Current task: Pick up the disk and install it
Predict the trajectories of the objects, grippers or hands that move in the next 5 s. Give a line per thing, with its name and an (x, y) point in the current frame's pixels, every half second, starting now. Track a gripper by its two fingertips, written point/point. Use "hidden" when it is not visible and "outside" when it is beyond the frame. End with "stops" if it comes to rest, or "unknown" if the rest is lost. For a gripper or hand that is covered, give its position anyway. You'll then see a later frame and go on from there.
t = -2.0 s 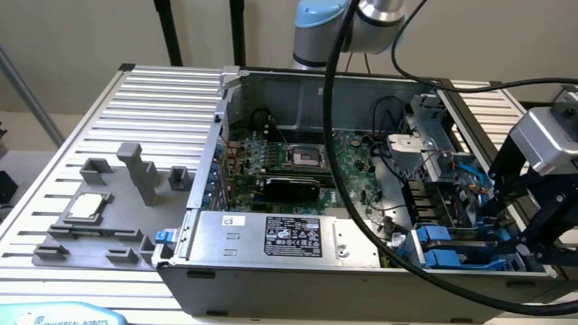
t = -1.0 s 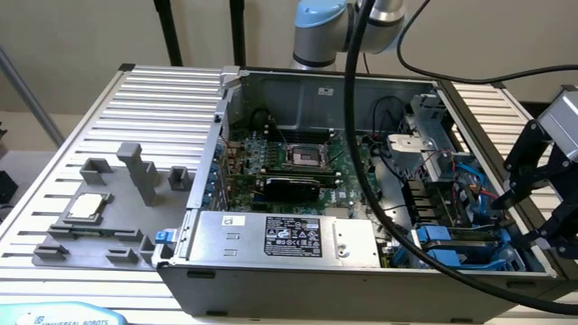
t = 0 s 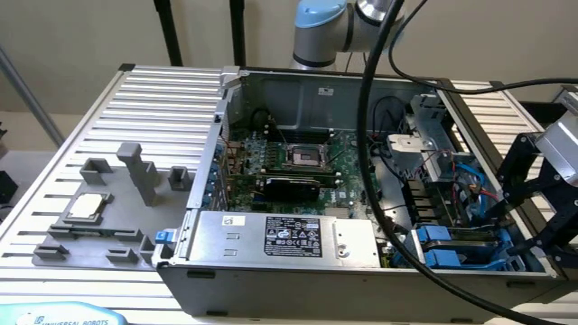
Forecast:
gripper: (495, 215)/(516, 249) (492, 217)/(514, 250) (491, 215)/(513, 249) (491, 213)/(513, 246) (490, 214)/(512, 247) (493, 217)/(510, 243) (493, 217)/(510, 242) (495, 221)/(506, 237) (497, 225)/(503, 233) (498, 225)/(501, 230) (496, 222)/(499, 227)

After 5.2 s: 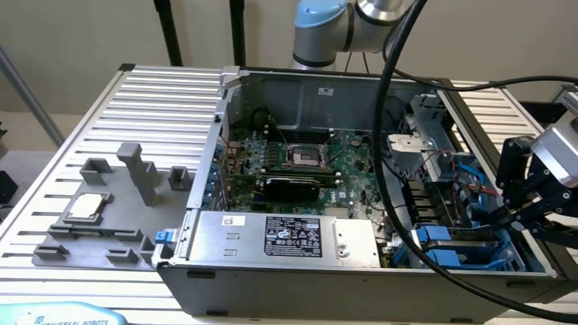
gripper: (495, 220)/(498, 225) (487, 218)/(490, 223) (483, 218)/(486, 222) (481, 218)/(484, 222) (481, 218)/(483, 223) (483, 224)/(486, 229) (485, 229)/(488, 234) (481, 229)/(484, 234) (478, 227)/(481, 231) (472, 219)/(475, 223) (470, 216)/(473, 220)

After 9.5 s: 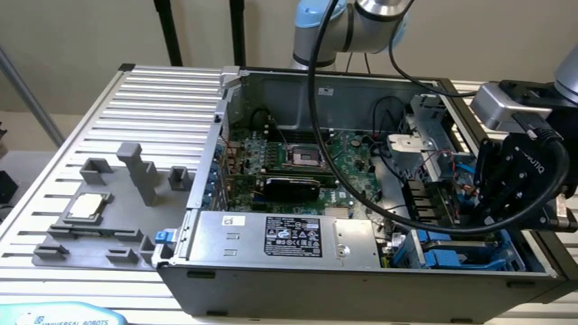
gripper: (475, 225)/(477, 229) (474, 225)/(476, 229) (474, 226)/(476, 230) (473, 225)/(475, 229) (474, 225)/(476, 229) (473, 225)/(476, 230) (477, 217)/(483, 227) (487, 207)/(493, 217) (492, 199)/(498, 209) (477, 198)/(483, 208) (471, 196)/(476, 206)

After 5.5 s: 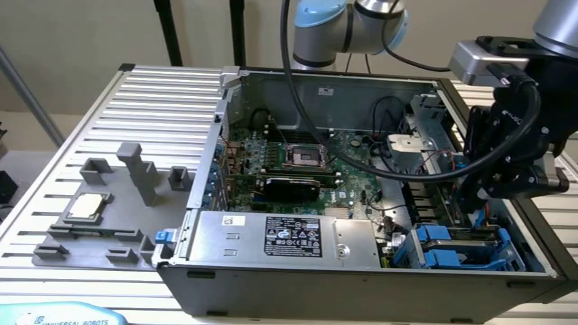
gripper: (467, 196)/(472, 205) (465, 197)/(470, 207) (463, 199)/(468, 208) (464, 203)/(466, 207) (463, 203)/(465, 207) (462, 205)/(464, 209) (463, 214)/(465, 218) (463, 217)/(466, 222) (464, 216)/(466, 220) (465, 217)/(467, 222) (466, 222)/(468, 226)

